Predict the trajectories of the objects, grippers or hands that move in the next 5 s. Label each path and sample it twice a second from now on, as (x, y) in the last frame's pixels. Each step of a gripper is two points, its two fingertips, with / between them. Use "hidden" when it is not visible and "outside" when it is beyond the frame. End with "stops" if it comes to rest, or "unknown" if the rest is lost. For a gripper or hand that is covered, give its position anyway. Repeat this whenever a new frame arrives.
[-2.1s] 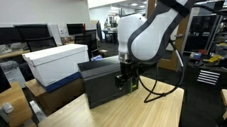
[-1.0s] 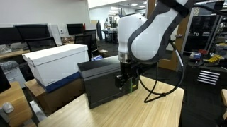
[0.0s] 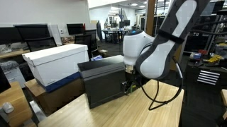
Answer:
black microwave: (108, 80) (108, 80) (108, 80) (108, 80) (108, 81) (109, 81) (109, 82) (109, 84) (101, 86) (88, 84) (90, 81)
black microwave door with green handle: (108, 87) (108, 87) (108, 87) (108, 87) (108, 87) (107, 88) (106, 89) (104, 93) (93, 100) (78, 106) (80, 104)
gripper: (118, 84)/(108, 92) (117, 83)/(107, 88) (116, 79)/(106, 82) (114, 79)/(106, 82) (112, 81)/(110, 83) (112, 82)/(110, 83) (113, 87)/(111, 88) (112, 92)/(110, 94) (110, 124)/outside (118, 123)/outside (111, 108)/(98, 125)

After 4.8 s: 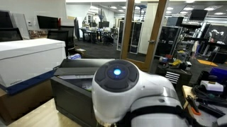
black microwave door with green handle: (80, 104) (80, 104) (80, 104) (80, 104) (75, 107) (66, 108) (60, 108) stops
gripper: (113, 115)/outside (110, 95)/(96, 108) (110, 80)/(96, 87) (112, 85)/(101, 89) (99, 102)/(95, 104) (86, 116)/(85, 116) (79, 120)/(76, 122) (80, 118)/(75, 123) stops

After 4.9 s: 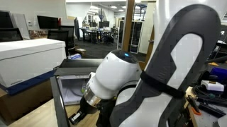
black microwave door with green handle: (60, 108) (60, 108) (52, 108) (45, 107) (41, 106) (41, 106) stops
gripper: (80, 118)/(75, 123) (80, 118)/(75, 123) (78, 114)/(68, 121) (73, 99)/(53, 106) (71, 98)/(50, 103) (71, 98)/(50, 103) (70, 100)/(49, 103) (70, 100)/(49, 104) (70, 100)/(49, 104) (70, 99)/(49, 103) (73, 97)/(53, 100)

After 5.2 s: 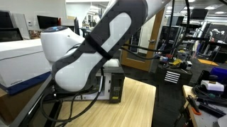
gripper: (81, 98)/(62, 102) (88, 92)/(72, 95) (94, 87)/(80, 91) (98, 86)/(86, 92) (98, 86)/(88, 94) (98, 87)/(89, 96) (103, 92)/(95, 102) (102, 101)/(95, 113) (99, 105)/(95, 120) (95, 110)/outside (93, 110)/outside

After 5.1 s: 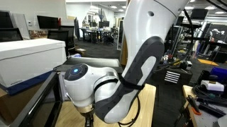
gripper: (92, 110)/outside (91, 108)/(92, 125) (93, 107)/(93, 123) (94, 106)/(95, 122) (94, 106)/(94, 122) (94, 112)/outside (91, 113)/outside (86, 106)/(86, 123) (86, 106)/(86, 123) (85, 108)/(83, 126) (83, 108)/(80, 125)

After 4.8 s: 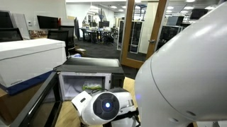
gripper: (84, 108)/(82, 126) (82, 106)/(79, 124) (84, 104)/(78, 121) (85, 103)/(79, 120) (84, 106)/(80, 122) (84, 106)/(82, 123) (83, 106)/(79, 122) (85, 103)/(80, 119) (86, 103)/(80, 118) (85, 108)/(78, 124) (86, 99)/(78, 113)

